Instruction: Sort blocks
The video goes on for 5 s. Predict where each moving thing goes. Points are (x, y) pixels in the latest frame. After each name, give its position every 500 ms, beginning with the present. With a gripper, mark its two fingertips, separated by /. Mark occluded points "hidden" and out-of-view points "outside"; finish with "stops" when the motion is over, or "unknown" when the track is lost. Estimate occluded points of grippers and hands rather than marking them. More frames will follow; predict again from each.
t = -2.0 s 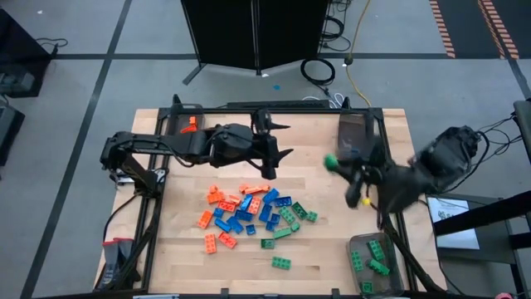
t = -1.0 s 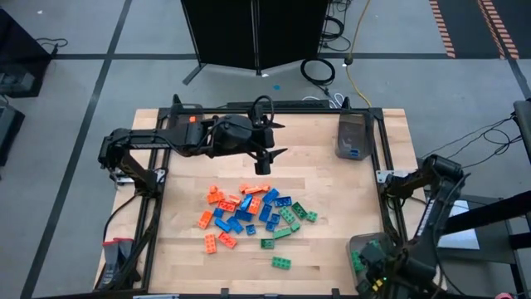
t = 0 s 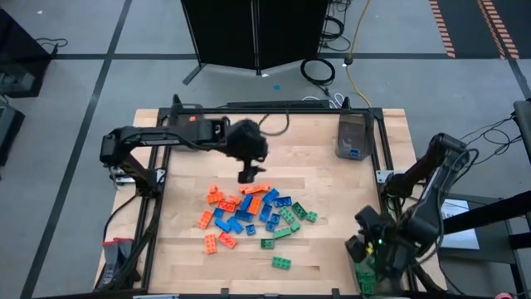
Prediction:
long orange brick: (254, 190) (254, 190) (254, 190) (257, 190) (261, 181) (231, 139) (200, 119) hidden hidden (187, 125) (187, 125)
small orange brick: (244, 189) hidden hidden hidden (237, 179) stops
robot's left gripper: (265, 154)/(264, 171) (244, 174)/(245, 189) (257, 180)/(257, 196) (257, 183)/(257, 195) (257, 182)/(257, 186) (235, 126)/(238, 130) (187, 123)/(191, 124) (179, 124)/(191, 128) (214, 139)/(222, 151) (233, 164)/(230, 183) (238, 170)/(232, 188)
robot's right gripper: (346, 242)/(359, 232) (344, 228)/(357, 216) (346, 226)/(358, 214) (346, 226)/(358, 214) (347, 224)/(359, 212) (346, 220)/(358, 208) stops

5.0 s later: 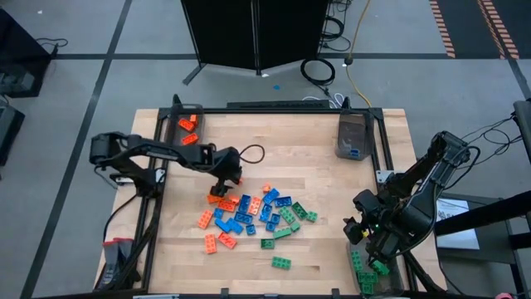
small orange brick: (237, 179) hidden (245, 172) hidden hidden (188, 130) (187, 134) (186, 139) stops
robot's left gripper: (238, 170)/(232, 188) (240, 173)/(238, 180) (242, 165)/(242, 170) (194, 121)/(198, 123) (180, 131)/(184, 132) (177, 130)/(190, 134) (209, 138)/(217, 149) (197, 166)/(210, 170) (201, 181)/(216, 186) (204, 185)/(218, 190) (214, 187)/(217, 188)

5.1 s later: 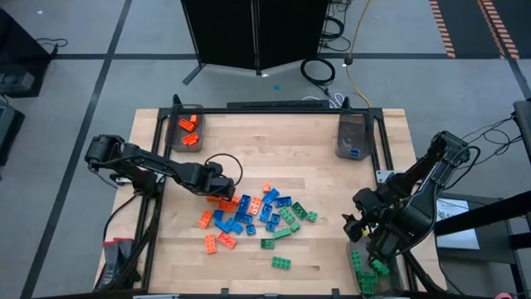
robot's left gripper: (216, 187)/(219, 188) (228, 171)/(231, 172) (192, 129)/(196, 130) (177, 130)/(180, 130) (175, 134)/(179, 134) (180, 133)/(193, 134) (237, 132)/(242, 143) (259, 163)/(261, 176) (265, 176)/(266, 189) (265, 179)/(267, 192) (268, 184)/(270, 194)

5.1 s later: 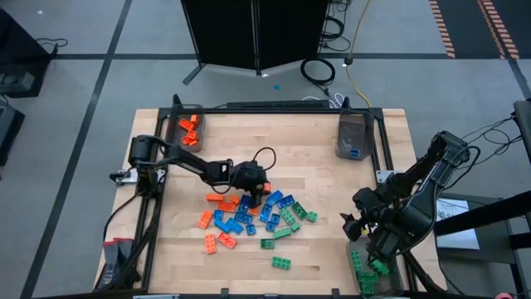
small orange brick: (266, 189) (257, 170) hidden hidden hidden hidden (177, 145) stops
robot's left gripper: (270, 185)/(270, 193) (266, 177)/(267, 183) (204, 129)/(210, 132) (177, 139)/(184, 139) (176, 137)/(184, 136) (193, 129)/(208, 136) (214, 163)/(217, 179) (214, 186)/(213, 203) (214, 189)/(214, 202) (221, 180)/(222, 183) (199, 120)/(203, 122)

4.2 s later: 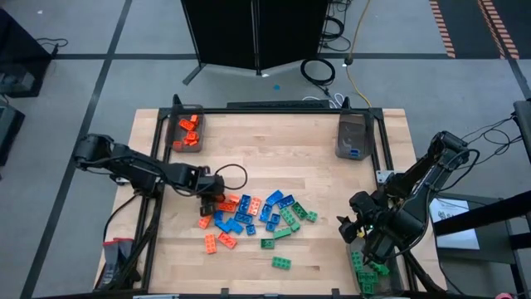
small orange brick: (234, 199) (234, 199) (234, 199) (234, 199) (234, 199) (234, 199) (234, 199) (234, 198) (237, 195) (240, 191) (244, 187)
robot's left gripper: (216, 192)/(216, 197) (218, 155)/(221, 158) (184, 112)/(189, 113) (181, 125)/(185, 126) (175, 126)/(189, 130) (215, 129)/(224, 138) (231, 176)/(230, 191) (235, 186)/(234, 201) (234, 189)/(234, 198) (235, 191)/(235, 195) (234, 179)/(236, 194)

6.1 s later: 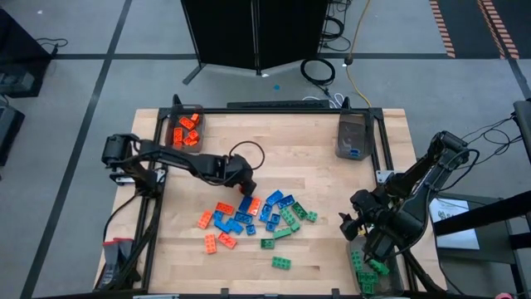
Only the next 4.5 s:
small orange brick: (241, 189) hidden hidden hidden (194, 136) (191, 137) hidden (191, 138) stops
robot's left gripper: (237, 176)/(250, 185) (238, 185)/(249, 191) (244, 181)/(249, 184) (203, 135)/(209, 136) (182, 127)/(189, 127) (178, 132)/(191, 132) (203, 141)/(219, 145) (225, 182)/(225, 201) (232, 196)/(228, 216) (230, 199)/(227, 212)

